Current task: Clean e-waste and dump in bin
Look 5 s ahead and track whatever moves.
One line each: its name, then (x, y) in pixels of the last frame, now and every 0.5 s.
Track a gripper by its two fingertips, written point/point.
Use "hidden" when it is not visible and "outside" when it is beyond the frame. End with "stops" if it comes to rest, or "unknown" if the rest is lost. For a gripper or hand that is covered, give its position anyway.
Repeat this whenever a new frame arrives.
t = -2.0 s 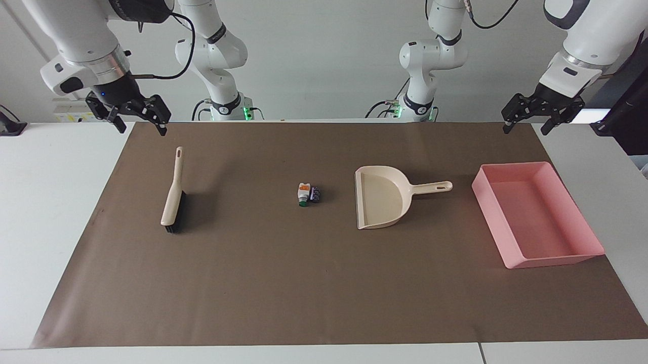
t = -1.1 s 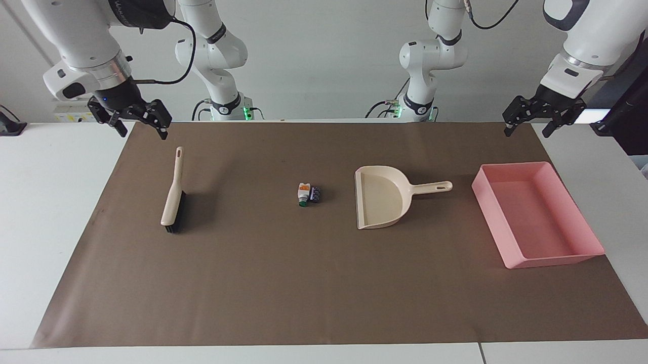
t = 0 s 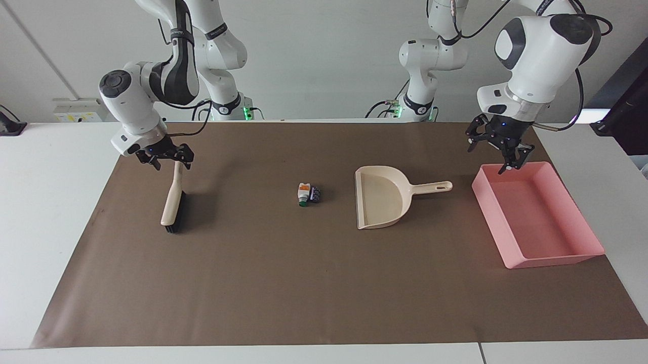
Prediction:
beige hand brush with black bristles: (174, 194) (174, 194) (174, 194) (174, 194) (175, 195) (192, 192) (241, 184) (283, 179) (307, 176) (337, 171) (324, 163)
beige dustpan: (390, 196) (390, 196) (390, 196) (390, 196) (389, 197) (386, 197) (377, 197) (366, 198) stops
grey and orange switch with green button: (304, 194) (304, 194) (304, 194) (304, 194) (304, 194) (304, 194) (304, 194) (305, 194) (317, 191) (347, 186) (351, 185)
small dark capacitor: (315, 194) (315, 194) (315, 194) (315, 194) (315, 194) (315, 194) (315, 194) (315, 194) (329, 196) (368, 200) (367, 201)
robot's left gripper: (474, 150)/(503, 170) (450, 165)/(469, 187) (425, 179)/(434, 200) (422, 181)/(430, 201) (423, 189)/(426, 196) (423, 189)/(426, 197) (414, 185)/(416, 192) (397, 186)/(399, 193) stops
robot's right gripper: (159, 168)/(187, 168) (166, 170)/(192, 169) (168, 171)/(192, 170) (172, 171)/(185, 171) (175, 172)/(182, 171) (182, 167)/(190, 166) (245, 156)/(252, 157) (277, 154)/(284, 154) (297, 157)/(304, 156) (332, 150)/(339, 148) (323, 140)/(330, 139)

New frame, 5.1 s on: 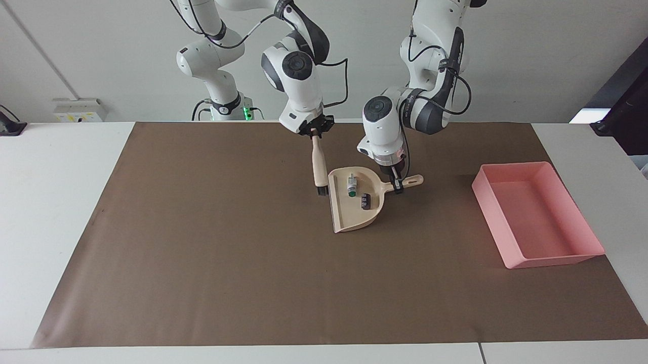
beige hand brush with black bristles: (319, 161) (230, 175) (183, 190) (171, 198) (170, 200) (169, 199) (172, 196) stops
beige dustpan: (362, 198) (380, 201) (401, 197) (449, 186) (510, 173) (542, 172) (563, 179) (572, 188) (581, 190) (589, 182) (600, 178)
grey and orange switch with green button: (351, 185) (365, 188) (385, 183) (431, 171) (492, 157) (524, 156) (543, 164) (553, 171) (551, 177) (514, 189) (498, 191)
small dark capacitor: (366, 201) (362, 204) (394, 202) (456, 194) (523, 182) (558, 178) (576, 183) (554, 191) hidden hidden hidden
robot's left gripper: (397, 186)/(399, 193) (415, 190)/(417, 198) (433, 189)/(436, 197) (488, 184)/(492, 193) (552, 164)/(559, 172) (583, 158)/(591, 166) (610, 160)/(618, 168) (624, 168)/(631, 176) (638, 167)/(644, 176) outside outside
robot's right gripper: (312, 138)/(320, 137) (231, 146)/(240, 146) (176, 159)/(185, 158) (176, 172)/(183, 171) (173, 173)/(180, 173) (173, 173)/(180, 173) (164, 173)/(188, 172) (139, 173)/(171, 172) (114, 139)/(151, 143) (114, 131)/(150, 137) (114, 132)/(150, 137)

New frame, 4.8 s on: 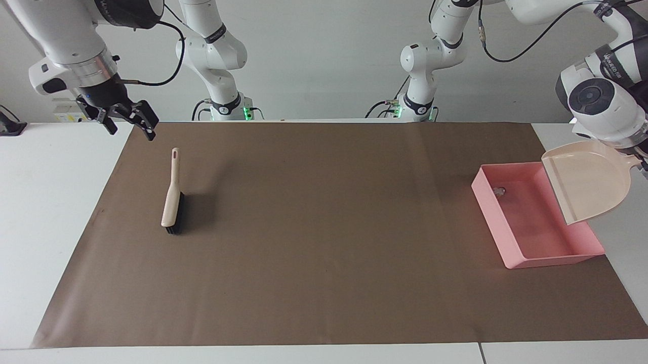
beige dustpan: (592, 179) (609, 176) (615, 178) (595, 177) (539, 184) (470, 188) (415, 192) (393, 195) (390, 197) stops
robot's left gripper: outside outside outside outside (598, 163)/(604, 172) (518, 178)/(521, 187) (442, 183)/(443, 191) (427, 190)/(428, 197) (425, 190)/(427, 198) (423, 190)/(425, 197) (422, 176)/(434, 194)

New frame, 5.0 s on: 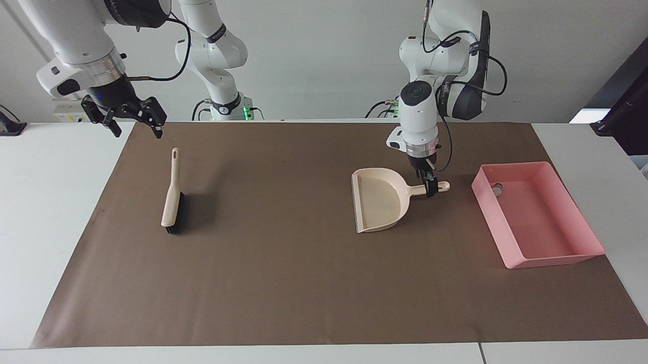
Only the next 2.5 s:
robot's left gripper: (422, 176)/(434, 194) (442, 166)/(469, 177) (464, 164)/(495, 168) (491, 136)/(525, 139) (493, 123)/(528, 126) (498, 126)/(531, 129)

